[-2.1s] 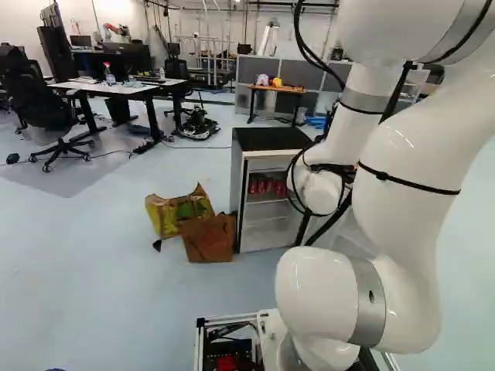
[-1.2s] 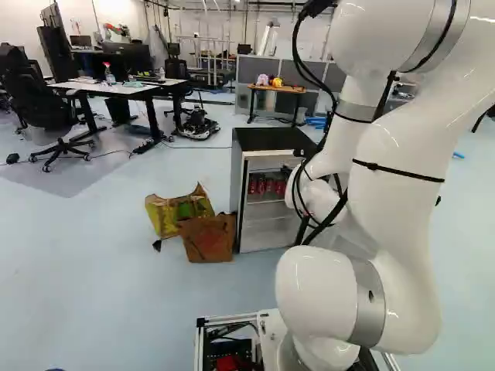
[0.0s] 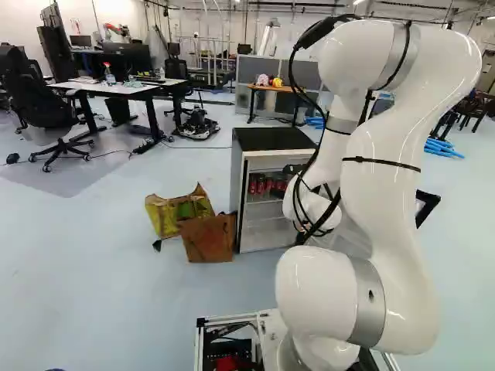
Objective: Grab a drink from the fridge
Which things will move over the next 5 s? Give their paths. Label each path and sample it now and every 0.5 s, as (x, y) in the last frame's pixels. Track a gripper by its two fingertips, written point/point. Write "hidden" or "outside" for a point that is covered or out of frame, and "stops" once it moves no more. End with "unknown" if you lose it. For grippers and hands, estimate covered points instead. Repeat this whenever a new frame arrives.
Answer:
robot's right gripper: (272, 187)/(299, 189) (269, 194)/(295, 195) (267, 198)/(293, 199) (266, 200)/(291, 202) (266, 200)/(290, 201) (266, 199)/(290, 201) (266, 198)/(289, 199) (265, 195)/(288, 196) (265, 191)/(288, 191) (267, 189)/(289, 190) (270, 190)/(292, 191)

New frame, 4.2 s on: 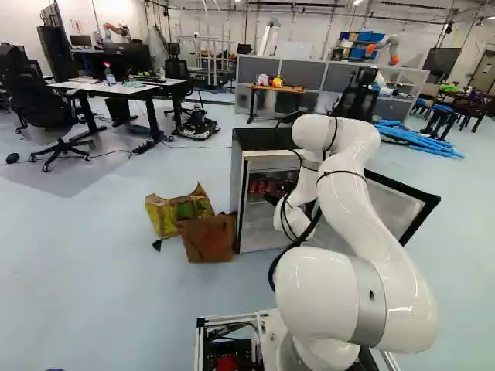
robot's right gripper: (266, 189)/(288, 190) (269, 189)/(290, 190) (271, 190)/(293, 192) (273, 190)/(294, 192) (274, 190)/(295, 192) (276, 189)/(292, 191) stops

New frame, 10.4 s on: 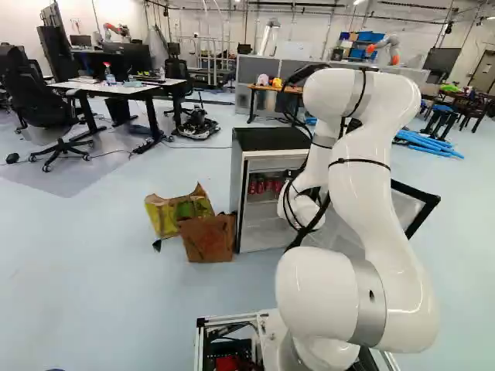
red soda can: hidden hidden hidden (286, 182) (287, 180) (287, 178) (288, 175) (288, 169) (289, 162) (289, 154) (289, 146)
robot's right gripper: (283, 185)/(292, 186) (281, 186)/(291, 187) (279, 184)/(289, 184) (281, 177)/(291, 178) (282, 173)/(292, 174) (282, 173)/(293, 174) (283, 173)/(293, 173) (283, 169)/(294, 169) (284, 160)/(295, 160) (284, 150)/(295, 150) (284, 140)/(295, 140)

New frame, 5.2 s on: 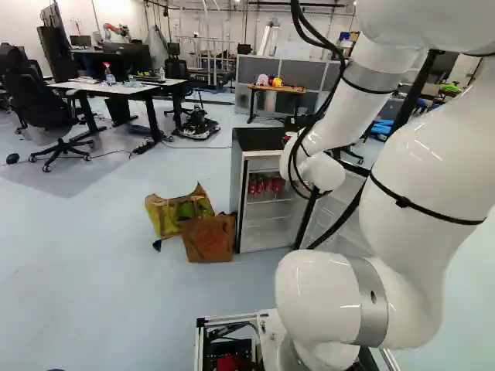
red soda can: (289, 143) (286, 139) (281, 136) (277, 133) (275, 133) hidden hidden hidden hidden hidden hidden
robot's right gripper: (284, 139)/(294, 139) (280, 135)/(290, 135) (276, 132)/(286, 132) (272, 129)/(281, 129) (267, 129)/(277, 129) (264, 129)/(273, 129) (265, 131)/(274, 131) (266, 132)/(274, 132) (259, 132)/(283, 132) (259, 133)/(284, 134) (261, 136)/(287, 136)

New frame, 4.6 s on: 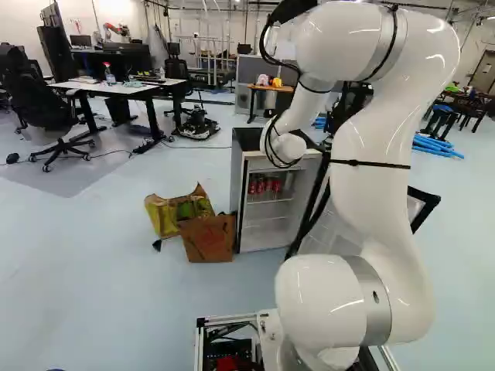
robot's right gripper: (259, 134)/(284, 135) (261, 135)/(288, 136) (267, 132)/(295, 134) (278, 132)/(308, 134) (294, 133)/(325, 137) (307, 134)/(340, 141) (319, 136)/(353, 144) (331, 137)/(367, 144) (342, 137)/(379, 144) (352, 142)/(390, 150) (359, 143)/(396, 152)

